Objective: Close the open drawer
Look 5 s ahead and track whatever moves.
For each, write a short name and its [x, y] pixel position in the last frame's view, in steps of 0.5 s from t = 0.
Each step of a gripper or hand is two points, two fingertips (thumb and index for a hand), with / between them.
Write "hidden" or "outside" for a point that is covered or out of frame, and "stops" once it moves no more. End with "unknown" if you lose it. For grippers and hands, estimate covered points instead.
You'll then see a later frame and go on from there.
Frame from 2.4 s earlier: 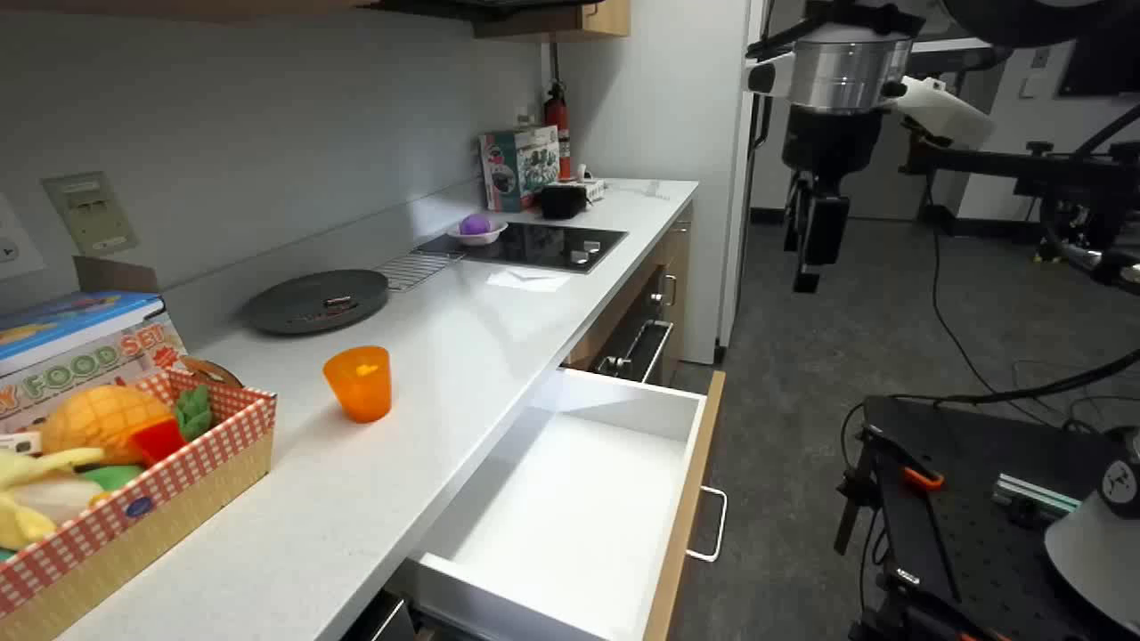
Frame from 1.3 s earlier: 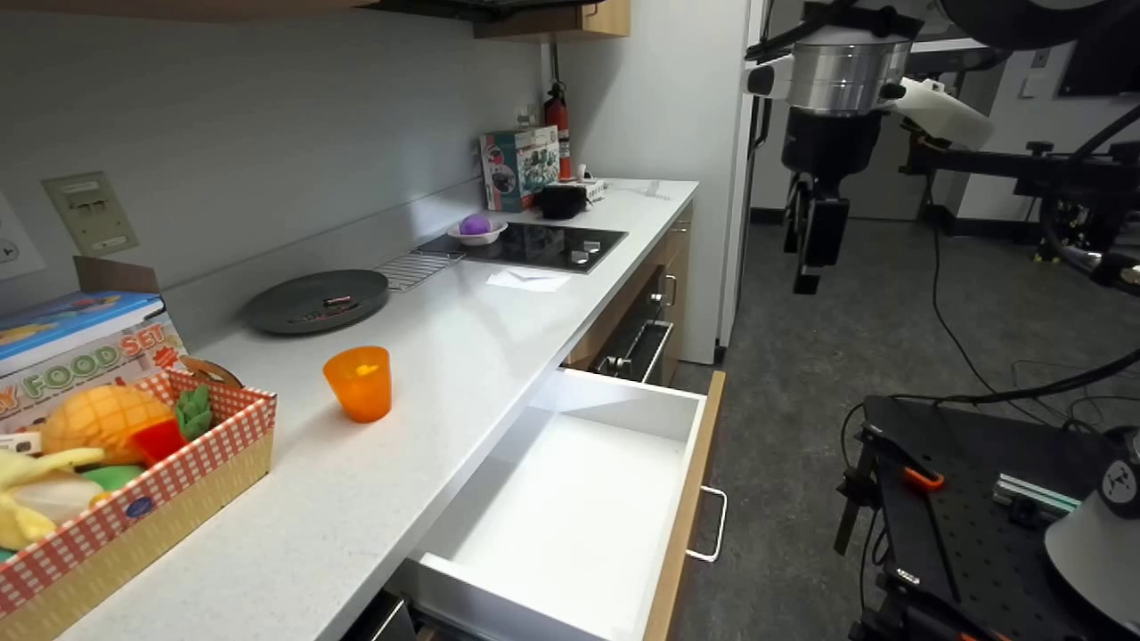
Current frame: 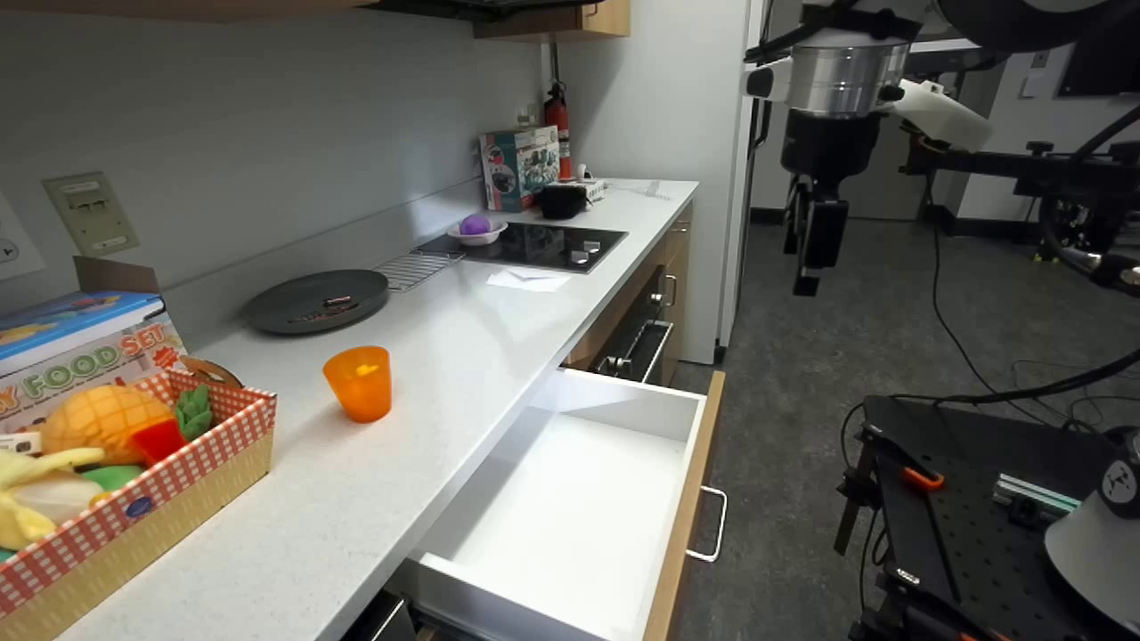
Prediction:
white drawer with wooden front and metal handle: [574, 500] [574, 500] [574, 500] [574, 500] [574, 500] [574, 500] [574, 500] [572, 500] [564, 498] [551, 495] [517, 488]
human hand: outside outside [1111, 215]/[1076, 233] [1107, 246]/[1071, 267] [1102, 277]/[1065, 300] [1088, 296]/[1050, 320] [1055, 291]/[1015, 312] [1028, 287]/[987, 306] outside outside outside
gripper: [791, 250]/[801, 289] [780, 287]/[784, 324] [772, 341]/[770, 376] [774, 387]/[770, 426] [780, 425]/[778, 468] [778, 454]/[773, 501] [766, 454]/[753, 499] [742, 440]/[724, 481] [739, 439]/[721, 479] [722, 432]/[701, 470] [685, 425]/[660, 460]

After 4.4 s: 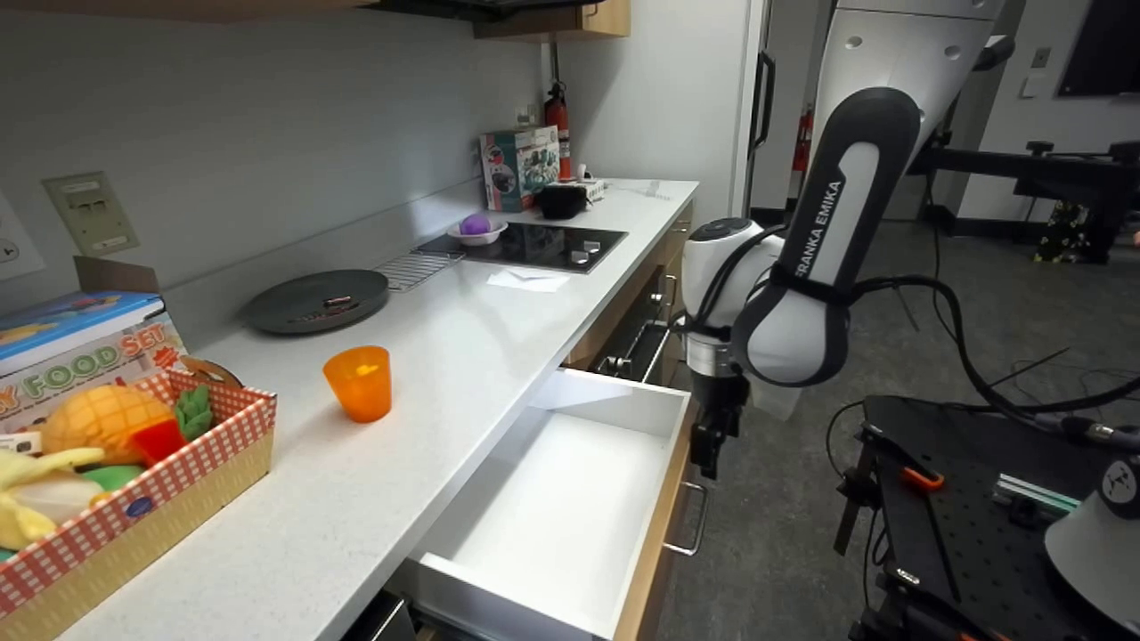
white drawer with wooden front and metal handle: [558, 497] [524, 490] [487, 482] [450, 473] [436, 469] [423, 466] [413, 463] stops
human hand: outside outside outside [1064, 216]/[1022, 235] [1070, 217]/[1035, 242] [1075, 218]/[1048, 249] [1079, 219]/[1058, 255] outside outside outside outside
gripper: [729, 434]/[709, 473] [692, 427]/[668, 462] [654, 415]/[627, 447] [616, 396]/[583, 422] [591, 386]/[556, 410] [590, 390]/[553, 412] [592, 388]/[555, 410] [594, 394]/[556, 415] [616, 390]/[576, 412] [628, 361]/[587, 380] [635, 322]/[593, 338]

